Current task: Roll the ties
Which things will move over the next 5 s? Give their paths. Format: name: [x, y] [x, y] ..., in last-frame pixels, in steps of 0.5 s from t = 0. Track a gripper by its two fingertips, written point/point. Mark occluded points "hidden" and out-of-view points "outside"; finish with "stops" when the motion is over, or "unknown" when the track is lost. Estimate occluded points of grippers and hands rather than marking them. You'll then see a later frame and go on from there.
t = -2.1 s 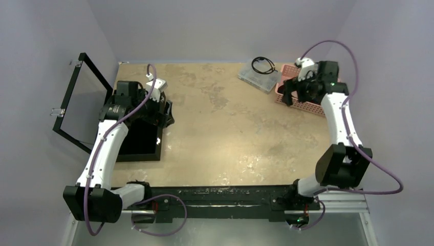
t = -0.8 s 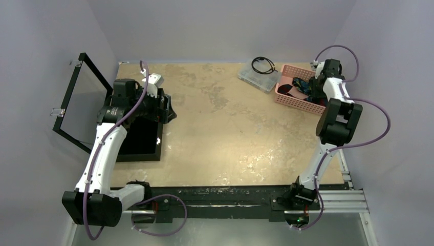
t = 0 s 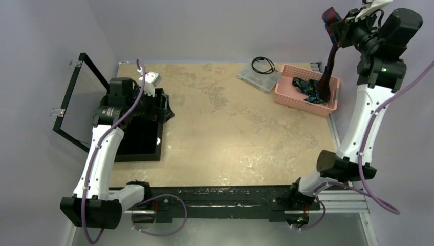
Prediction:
red and navy striped tie: [330, 60] [259, 89] [224, 132] [224, 133] [224, 133] [224, 133] [224, 133] [220, 132] [217, 131] stops
robot's left gripper: [156, 108]/[173, 114] [150, 105]/[169, 112] [162, 110]/[177, 118] [167, 116]/[181, 122] [170, 124]/[181, 132] [195, 120]/[202, 132] [198, 113]/[207, 125] [209, 115]/[214, 130] [228, 121]/[227, 128] [231, 124]/[230, 129] [211, 111]/[211, 111]
robot's right gripper: [332, 23]/[332, 23] [270, 51]/[273, 46] [262, 120]/[275, 115] [233, 128]/[241, 119] [238, 113]/[248, 103] [254, 117]/[264, 108] [251, 119]/[254, 116] [235, 114]/[238, 112] [252, 99]/[260, 97] [258, 111]/[265, 109] [250, 120]/[254, 116]

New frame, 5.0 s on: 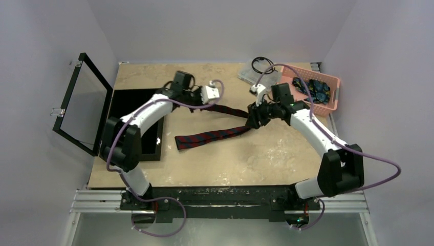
red and navy striped tie: [217, 129] [216, 126] [221, 120] [226, 115] [232, 112] [238, 115] [228, 115] [210, 115] [210, 118] [217, 121] [253, 131]
robot's left gripper: [206, 107]/[206, 107] [187, 102]/[187, 102] [183, 101]/[183, 101] [183, 103]/[183, 103] [183, 107]/[183, 107] [184, 114]/[184, 114] [183, 109]/[183, 109] [153, 91]/[154, 92] [147, 101]/[149, 101] [150, 113]/[159, 125] [178, 127]/[179, 143]
robot's right gripper: [246, 124]/[251, 120] [208, 141]/[211, 131] [187, 150]/[190, 135] [195, 146]/[195, 146] [263, 139]/[270, 124] [240, 88]/[252, 79] [226, 73]/[239, 56] [239, 133]/[246, 118] [246, 132]/[252, 120] [269, 127]/[270, 125] [309, 143]/[309, 141]

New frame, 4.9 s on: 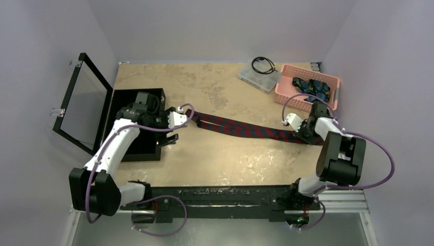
red and navy striped tie: [252, 131] [258, 133] [256, 133] [254, 134] [252, 135] [256, 135] [257, 135] [263, 134] [272, 134] [284, 135] [290, 136]
robot's left gripper: [174, 127]/[176, 143] [200, 114]/[197, 129] [198, 124]/[197, 125] [197, 133]/[197, 133] [194, 122]/[194, 122] [192, 120]/[192, 130] [195, 115]/[194, 133] [204, 120]/[202, 136] [211, 117]/[212, 135] [220, 113]/[222, 130] [224, 116]/[225, 131]
robot's right gripper: [306, 142]/[307, 140] [310, 143]/[311, 142] [310, 145]/[310, 145] [312, 147]/[312, 147] [314, 145]/[314, 145] [316, 143]/[316, 141] [311, 144]/[312, 131] [312, 143]/[312, 139] [333, 144]/[334, 141] [327, 146]/[330, 132] [305, 118]/[315, 104]

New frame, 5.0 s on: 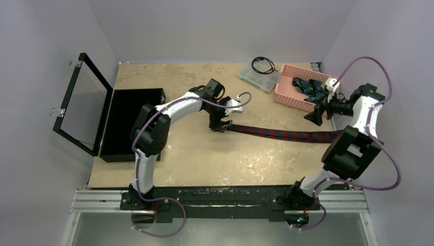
robot's left gripper: [224, 117]/[225, 132] [221, 121]/[223, 135] [218, 139]/[220, 149] [208, 128]/[214, 142] [201, 102]/[209, 118] [196, 101]/[205, 116] [205, 133]/[210, 148] [208, 137]/[212, 151] [213, 139]/[216, 151] [214, 141]/[216, 151] [220, 140]/[221, 144]
robot's right gripper: [305, 116]/[314, 102] [294, 116]/[301, 106] [282, 126]/[291, 117] [263, 138]/[271, 129] [249, 113]/[262, 101] [239, 115]/[250, 107] [236, 140]/[238, 139] [230, 141]/[231, 141] [234, 144]/[235, 144] [239, 142]/[239, 142] [239, 142]/[239, 142]

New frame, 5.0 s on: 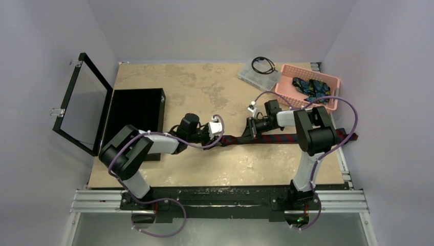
robot's left gripper: [220, 140]/[221, 144] [232, 136]/[233, 140] [231, 137]/[232, 141] [234, 139]/[235, 143] [233, 136]/[236, 146] [225, 135]/[228, 146] [232, 139]/[233, 144] [238, 134]/[240, 139] [234, 137]/[235, 142] stops
robot's right gripper: [239, 142]/[239, 142] [238, 142]/[239, 142] [249, 139]/[252, 139] [244, 139]/[246, 140] [244, 140]/[244, 140] [245, 140]/[245, 140] [245, 140]/[245, 140] [241, 140]/[241, 140] [240, 141]/[241, 141] [246, 136]/[249, 136] [241, 136]/[243, 137]

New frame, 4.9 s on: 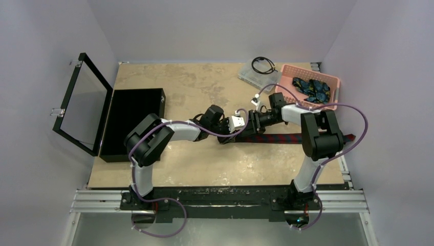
red and navy striped tie: [292, 139] [290, 138] [288, 138] [284, 139] stops
robot's left gripper: [233, 136]/[235, 140] [228, 133]/[231, 144] [227, 135]/[229, 141] [228, 134]/[230, 139] [230, 136]/[232, 141] [230, 137]/[231, 142] [230, 137]/[231, 142] [231, 137]/[231, 142] [231, 137]/[231, 142] [225, 134]/[228, 147] [231, 133]/[234, 148]
robot's right gripper: [240, 135]/[243, 136] [245, 139]/[245, 139] [245, 139]/[245, 139] [236, 141]/[236, 141] [234, 142]/[234, 142] [239, 138]/[241, 138] [233, 138]/[235, 139] [232, 139]/[234, 140] [231, 139]/[232, 139] [235, 142]/[235, 142] [236, 143]/[236, 143]

